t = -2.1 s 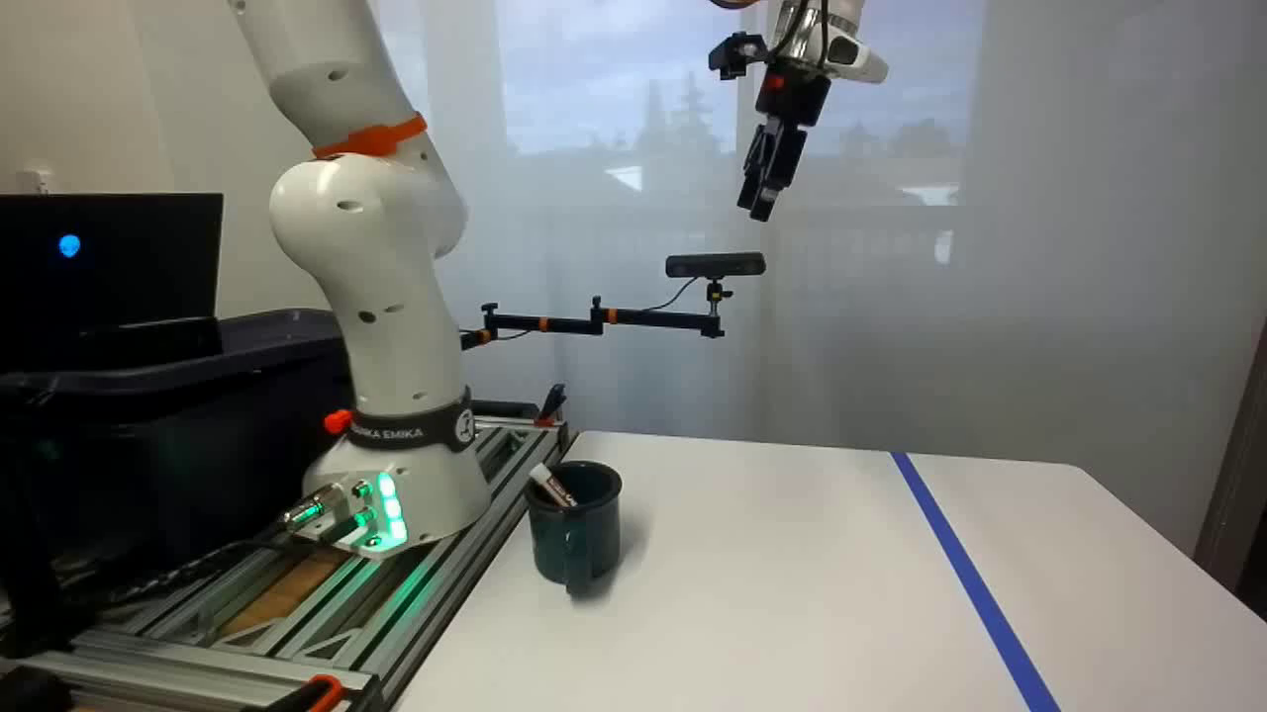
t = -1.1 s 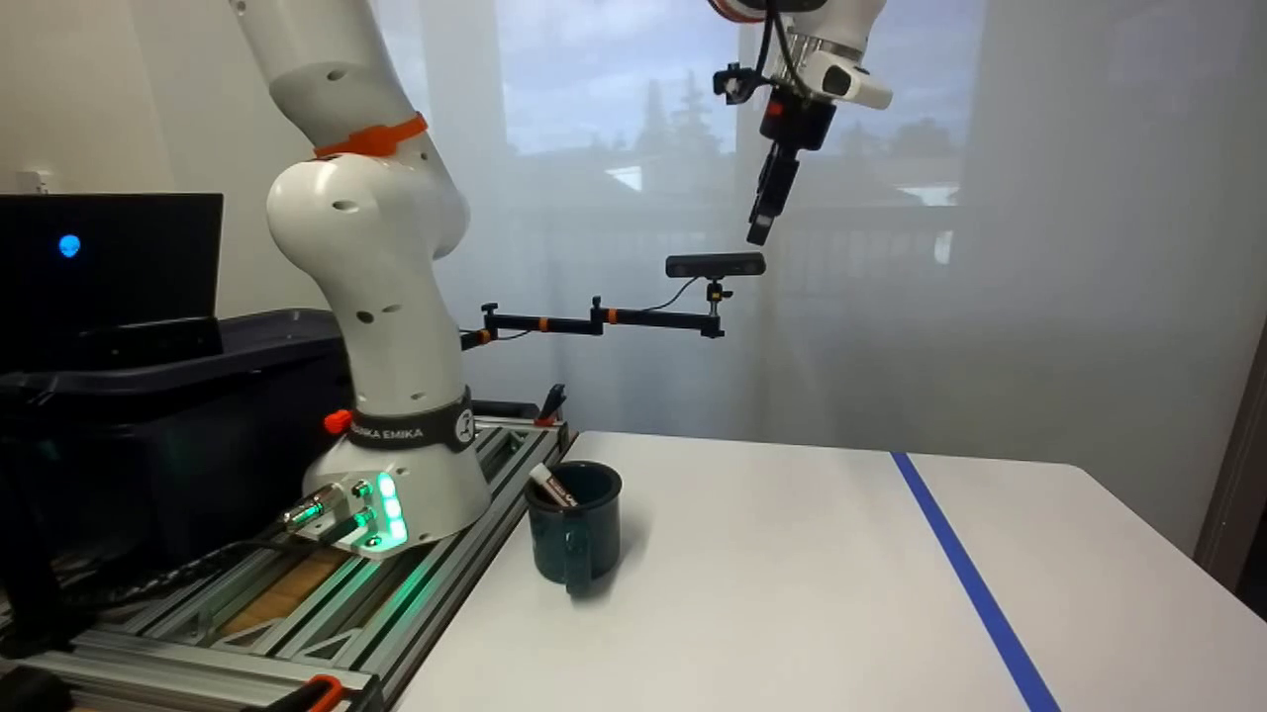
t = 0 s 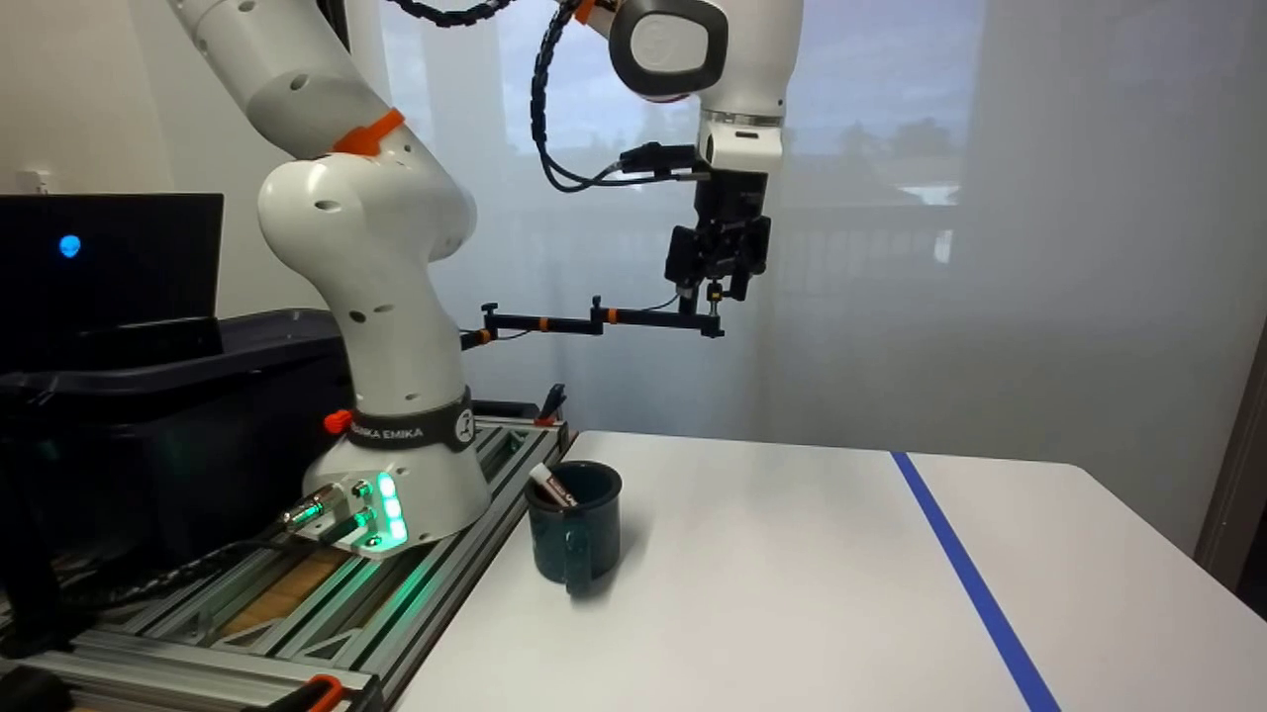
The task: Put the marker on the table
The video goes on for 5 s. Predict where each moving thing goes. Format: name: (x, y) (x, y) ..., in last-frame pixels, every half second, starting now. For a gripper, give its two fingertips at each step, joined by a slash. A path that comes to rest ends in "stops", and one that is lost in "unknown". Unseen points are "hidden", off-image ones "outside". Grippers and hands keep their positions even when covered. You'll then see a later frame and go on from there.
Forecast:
gripper: (689, 317)/(734, 301) (685, 324)/(734, 313) (658, 343)/(724, 344) (621, 360)/(694, 379) (635, 394)/(713, 416) (661, 436)/(732, 449) (641, 432)/(711, 451) (574, 428)/(641, 470) (581, 441)/(652, 483) stops

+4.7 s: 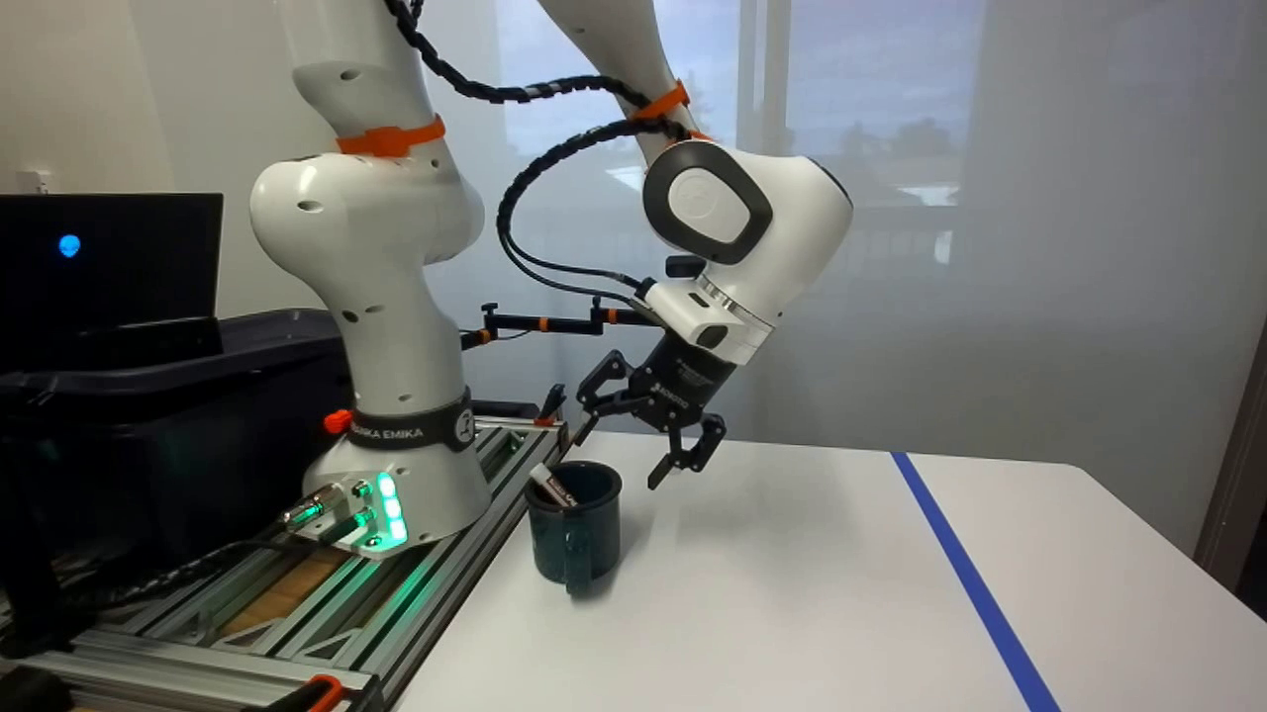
dark green mug: (574, 524) (574, 524) (574, 524) (575, 524) (578, 524) (590, 526) (597, 532) (601, 538) (610, 542) (630, 546) (649, 550)
white marker with orange-brown cap: (568, 506) (568, 506) (568, 506) (570, 506) (574, 506) (588, 509) (595, 513) (599, 519) (609, 525) (628, 528) (647, 532)
gripper: (580, 445)/(647, 484) (575, 452)/(642, 492) (580, 469)/(641, 505) (596, 481)/(644, 507) (611, 490)/(638, 504) (622, 497)/(638, 505) (629, 501)/(646, 509) (639, 501)/(651, 507) (647, 504)/(658, 509) (668, 509)/(680, 513) (696, 510)/(708, 513)

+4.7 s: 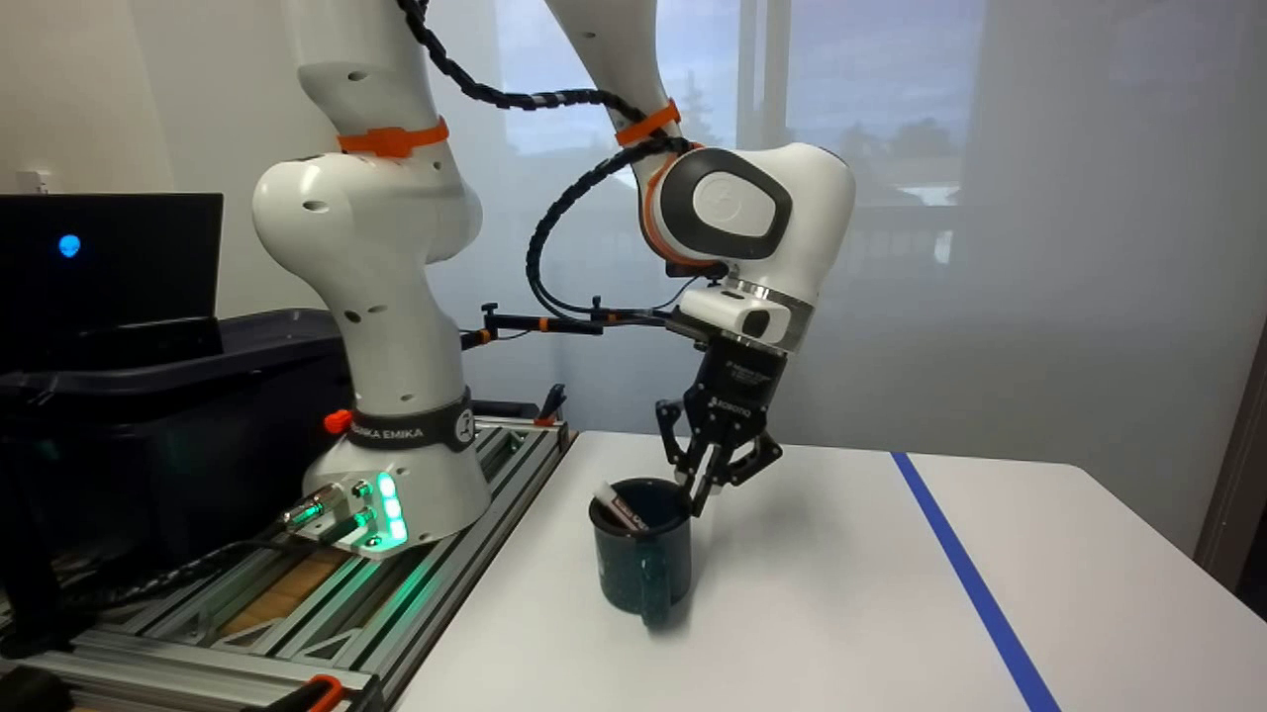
dark green mug: (641, 548) (656, 552) (671, 556) stops
white marker with orange-brown cap: (639, 530) (654, 534) (669, 538) stops
gripper: (681, 509)/(692, 513) (707, 511)/(719, 514) (706, 512)/(750, 524) (705, 488)/(787, 504) (674, 461)/(742, 462) (675, 468)/(725, 447) (669, 480)/(714, 453) (665, 491)/(703, 463) (664, 522)/(691, 483) (666, 541)/(688, 498) (671, 542)/(691, 500)

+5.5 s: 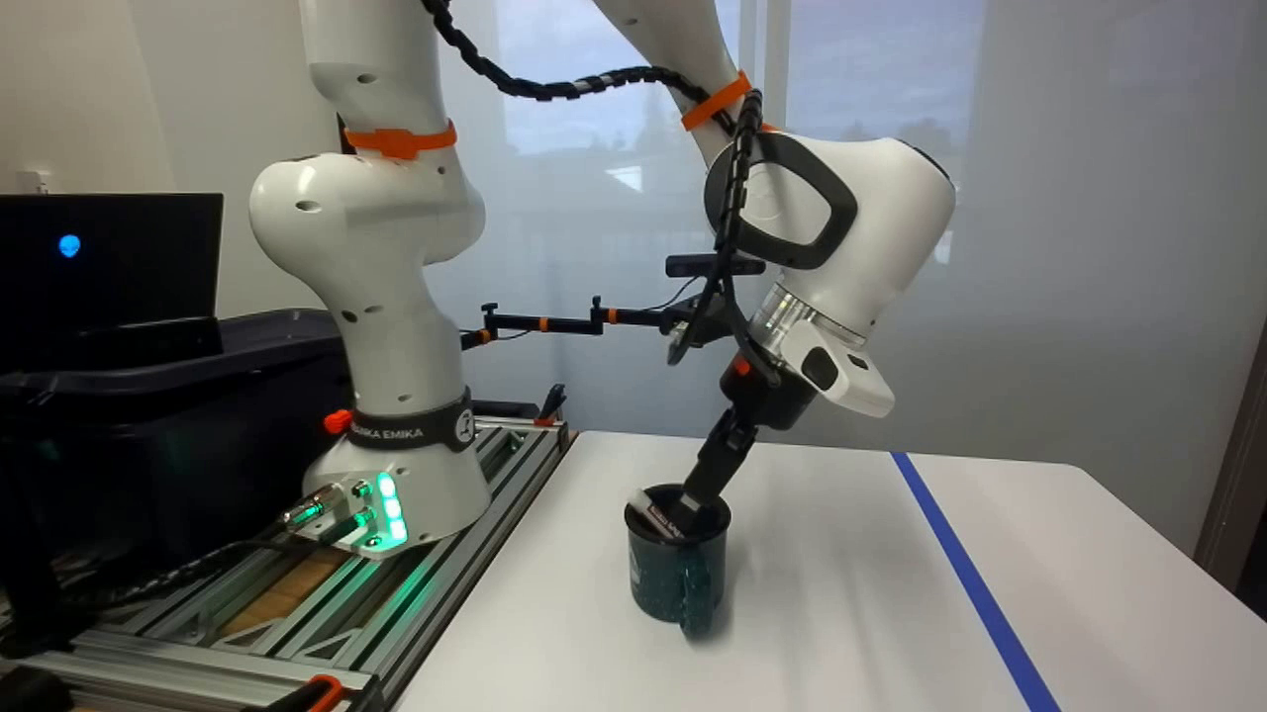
dark green mug: (677, 556) (677, 556) (677, 556) (677, 556) (682, 556) (704, 558) stops
white marker with orange-brown cap: (675, 538) (675, 538) (675, 538) (675, 537) (681, 529) (704, 493) (709, 464) (694, 489) (679, 513) (665, 552) (652, 606)
gripper: (676, 523)/(692, 489) (669, 519)/(680, 496) (659, 532)/(668, 512) (665, 536)/(669, 527) (670, 529)/(674, 520) (695, 484)/(699, 476) (695, 451)/(703, 446) (680, 458)/(693, 456) (667, 477)/(684, 479) (650, 523)/(669, 528) (632, 569)/(653, 575)

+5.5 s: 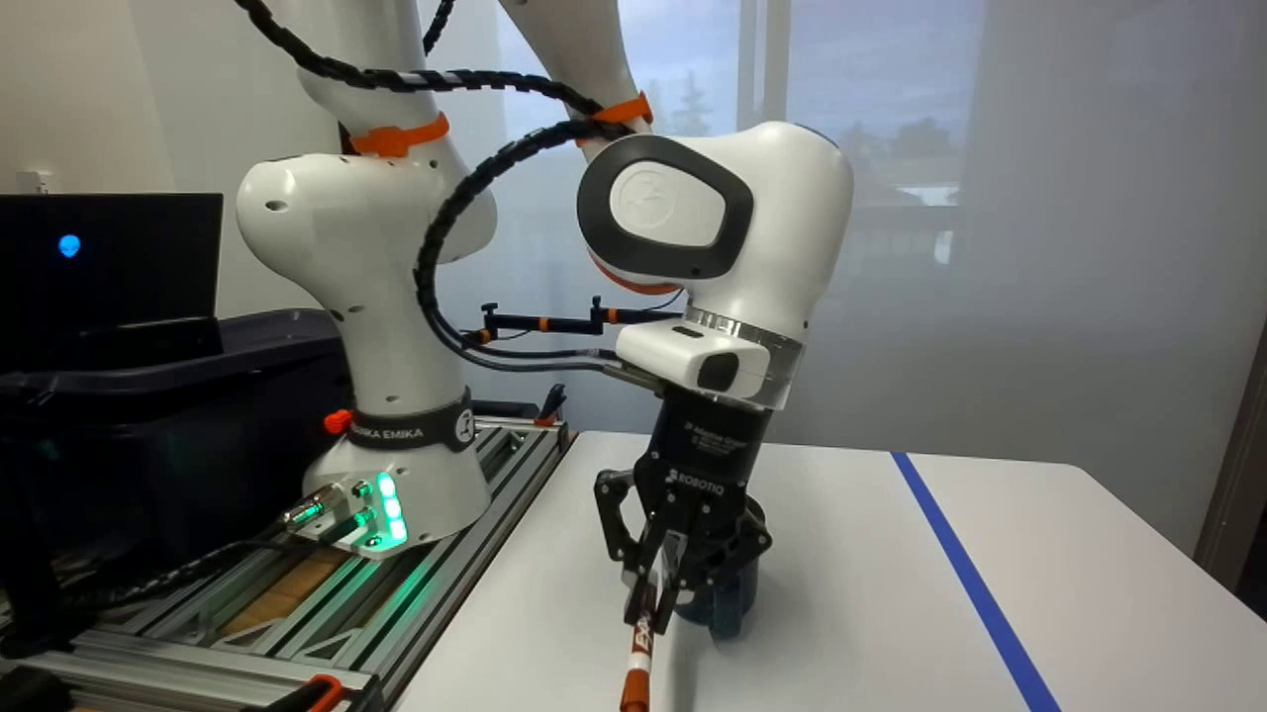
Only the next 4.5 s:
white marker with orange-brown cap: (639, 657) (674, 677) (681, 697) (684, 699) (688, 700) (711, 699) stops
gripper: (632, 618)/(655, 626) (669, 655)/(691, 659) (666, 677)/(688, 678) (646, 685)/(696, 688) (626, 677)/(731, 682) (662, 657)/(770, 653) (743, 603)/(823, 573) (794, 570)/(829, 527) (770, 574)/(793, 528) (770, 576)/(793, 530)

